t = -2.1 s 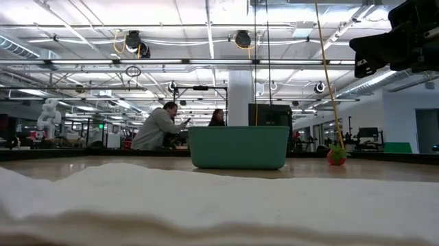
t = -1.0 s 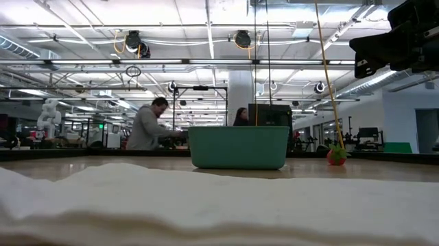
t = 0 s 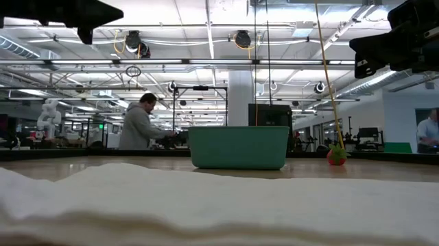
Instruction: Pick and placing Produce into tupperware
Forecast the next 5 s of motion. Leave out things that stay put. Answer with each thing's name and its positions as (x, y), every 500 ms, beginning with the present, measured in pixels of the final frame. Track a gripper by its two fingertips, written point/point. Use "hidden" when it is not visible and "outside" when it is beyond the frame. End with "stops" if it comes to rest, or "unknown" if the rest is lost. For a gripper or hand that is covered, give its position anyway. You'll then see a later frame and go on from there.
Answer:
robot's left gripper: (124, 15)/(124, 15) (124, 46)/(124, 46) (124, 58)/(124, 58) (123, 60)/(123, 60) (121, 64)/(121, 63) (120, 69)/(119, 69) stops
robot's right gripper: (351, 45)/(351, 45) (351, 45)/(351, 45) (351, 45)/(351, 45) (351, 46)/(351, 46) (339, 58)/(339, 58) (321, 60)/(321, 60) (295, 60)/(295, 60) (264, 50)/(264, 50) (246, 53)/(246, 53) (234, 54)/(234, 54) (227, 69)/(227, 69)

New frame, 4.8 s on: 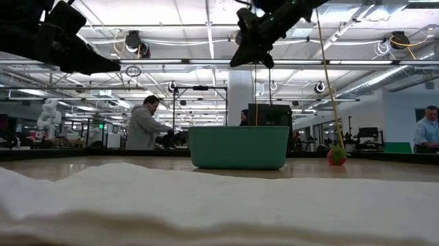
robot's left gripper: (120, 69)/(119, 68) (119, 70)/(119, 70) (119, 71)/(118, 71) (119, 72)/(118, 72) (119, 72)/(118, 72) (118, 74)/(117, 74) (118, 75)/(117, 74) (117, 77)/(116, 77) stops
robot's right gripper: (230, 64)/(230, 64) (221, 84)/(221, 84) (225, 99)/(225, 99) (229, 101)/(229, 102) (225, 102)/(230, 109) (226, 108)/(243, 122) (221, 117)/(239, 131) (222, 135)/(241, 148) (220, 143)/(239, 155) (216, 152)/(236, 163) (221, 156)/(238, 165)

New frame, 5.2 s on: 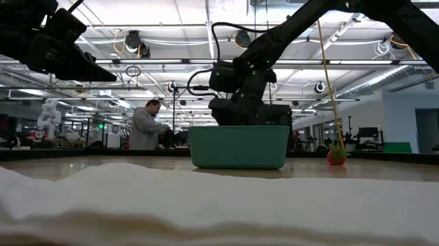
green round fruit: hidden hidden hidden (216, 106) (219, 68) (226, 45) (236, 44) (244, 48) (252, 53) (255, 61) (258, 87)
robot's right gripper: (222, 157)/(236, 164) (217, 148)/(229, 156) (214, 133)/(224, 141) (207, 108)/(216, 119) (210, 62)/(216, 75) (219, 37)/(221, 51) (236, 39)/(236, 53) (247, 38)/(245, 52) (245, 44)/(242, 59) (250, 55)/(248, 71) (250, 82)/(250, 98)

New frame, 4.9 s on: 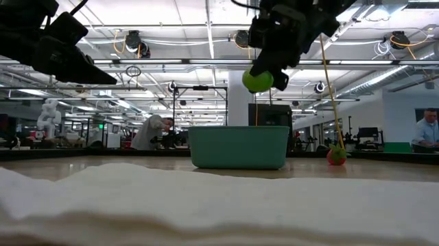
green round fruit: (258, 80) (257, 113) (252, 120) (256, 127) (257, 124) hidden hidden hidden hidden hidden hidden
teal tupperware container: (239, 147) (239, 147) (239, 147) (239, 147) (240, 146) (244, 144) (248, 145) stops
robot's right gripper: (250, 75)/(250, 90) (250, 111)/(251, 123) (247, 120)/(246, 130) (254, 128)/(248, 137) (257, 129)/(249, 139) (258, 150)/(250, 156) (261, 154)/(252, 159) stops

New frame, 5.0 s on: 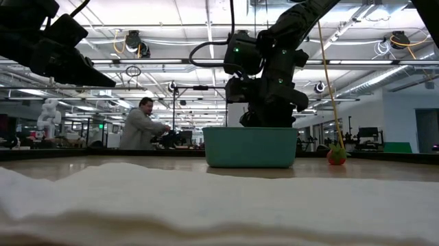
robot's right gripper: (259, 157)/(251, 159) (259, 157)/(251, 159) (260, 157)/(251, 160) (260, 157)/(251, 160) (250, 143)/(241, 144) (257, 143)/(248, 141) (244, 113)/(242, 112) (254, 129)/(253, 129) (261, 140)/(261, 140) (261, 140)/(261, 140) (257, 140)/(257, 140)

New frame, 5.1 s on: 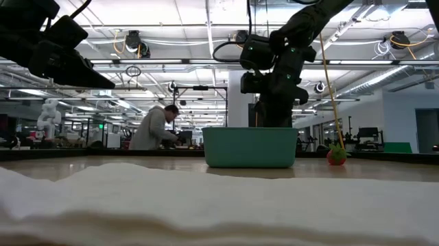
robot's right gripper: (261, 141)/(261, 141) (265, 142)/(265, 142) (261, 140)/(261, 140) (256, 126)/(256, 126) (252, 87)/(252, 87) (255, 51)/(255, 51) (256, 42)/(256, 42) (272, 18)/(272, 18) (300, 24)/(300, 24) (312, 43)/(312, 43) (315, 46)/(315, 46)

